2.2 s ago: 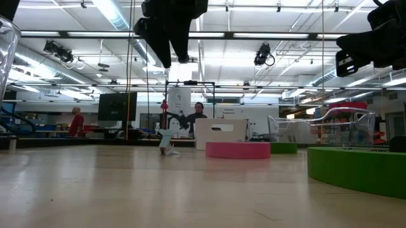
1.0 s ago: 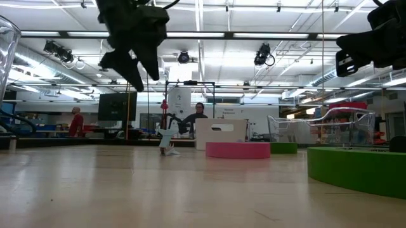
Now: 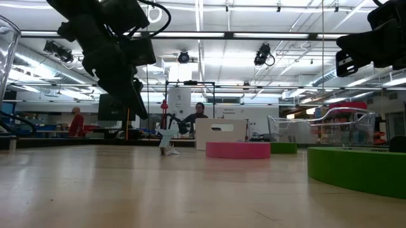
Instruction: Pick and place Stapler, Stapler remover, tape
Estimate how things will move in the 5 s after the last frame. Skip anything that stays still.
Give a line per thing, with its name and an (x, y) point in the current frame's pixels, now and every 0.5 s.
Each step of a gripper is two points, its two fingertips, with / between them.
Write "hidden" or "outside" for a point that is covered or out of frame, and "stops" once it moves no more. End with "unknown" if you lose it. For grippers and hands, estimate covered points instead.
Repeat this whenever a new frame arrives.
robot's left gripper: (146, 118)/(141, 115) (151, 114)/(149, 103) (143, 126)/(148, 111) (144, 133)/(152, 118) (150, 132)/(159, 116) (153, 140)/(163, 126) (155, 141)/(166, 126) (157, 139)/(168, 124) (156, 140)/(168, 124) (161, 136)/(172, 122) (158, 145)/(168, 132)

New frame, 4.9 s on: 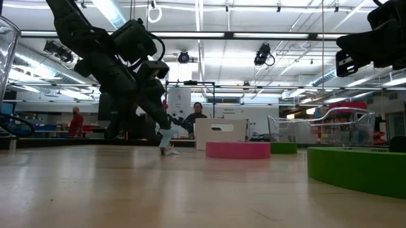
light blue staple remover: (168, 142) (168, 142) (169, 142) (170, 141) (196, 113) (212, 88) (211, 92) (220, 98) hidden hidden hidden
robot's left gripper: (158, 143)/(169, 130) (162, 141)/(172, 129) (165, 138)/(169, 132) (169, 134)/(169, 133) (193, 108)/(193, 108) (212, 77)/(212, 77) (206, 82)/(206, 82) (219, 88)/(219, 88) (218, 109)/(218, 109) (214, 118)/(214, 118) (210, 122)/(210, 121)

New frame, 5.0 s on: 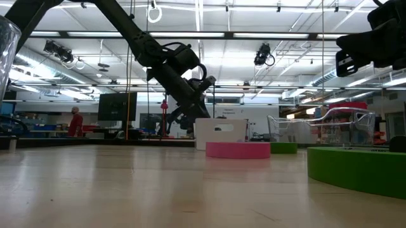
robot's left gripper: (210, 122)/(210, 121) (208, 124)/(214, 119) (213, 105)/(220, 97) (217, 79)/(224, 69) (234, 63)/(238, 49) (239, 52)/(239, 40) (235, 55)/(232, 45) (234, 59)/(229, 52) (222, 78)/(212, 73) (221, 90)/(205, 90) (227, 119)/(209, 122)

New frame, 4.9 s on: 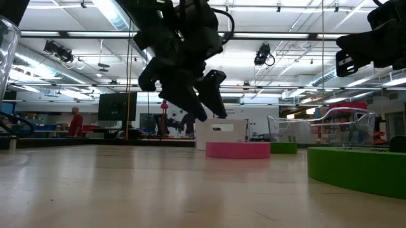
pink tape roll: (238, 150) (238, 150) (237, 150) (234, 149) (231, 149) (230, 148) (232, 137) (234, 88) (223, 49) (209, 15) (202, 1)
robot's left gripper: (223, 116)/(205, 119) (227, 134)/(209, 139) (229, 141)/(213, 148) (227, 148)/(212, 155) (224, 150)/(216, 153) (223, 150)/(217, 153) (224, 144)/(219, 147) (231, 91)/(228, 92) (223, 19)/(222, 17) outside outside
robot's right gripper: (340, 41)/(338, 43) (340, 41)/(338, 43) (340, 41)/(338, 42) (340, 41)/(338, 43) (340, 41)/(338, 42) (340, 41)/(338, 43) (340, 41)/(338, 43) (340, 41)/(338, 43) (340, 41)/(338, 42) (340, 41)/(338, 42) (324, 48)/(323, 49)

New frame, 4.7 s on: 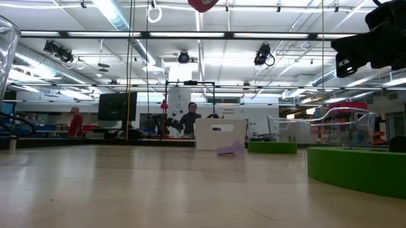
robot's right gripper: (332, 45)/(331, 46) (326, 42)/(324, 43) (324, 18)/(323, 20) (332, 5)/(331, 7) outside outside outside outside outside outside outside

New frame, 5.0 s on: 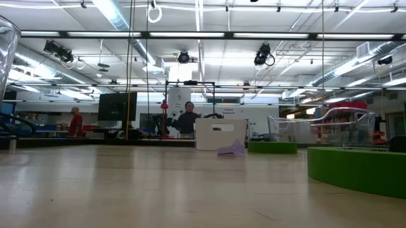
pink tape roll: hidden hidden hidden (213, 3) (219, 23) (232, 32) (246, 37) (259, 43) (272, 54) (295, 70) (321, 89)
robot's right gripper: outside outside outside outside (226, 27)/(229, 29) (234, 39)/(237, 40) (255, 28)/(258, 29) (269, 43)/(272, 43) (278, 52)/(280, 51) (302, 65)/(304, 63) (328, 85)/(330, 83)

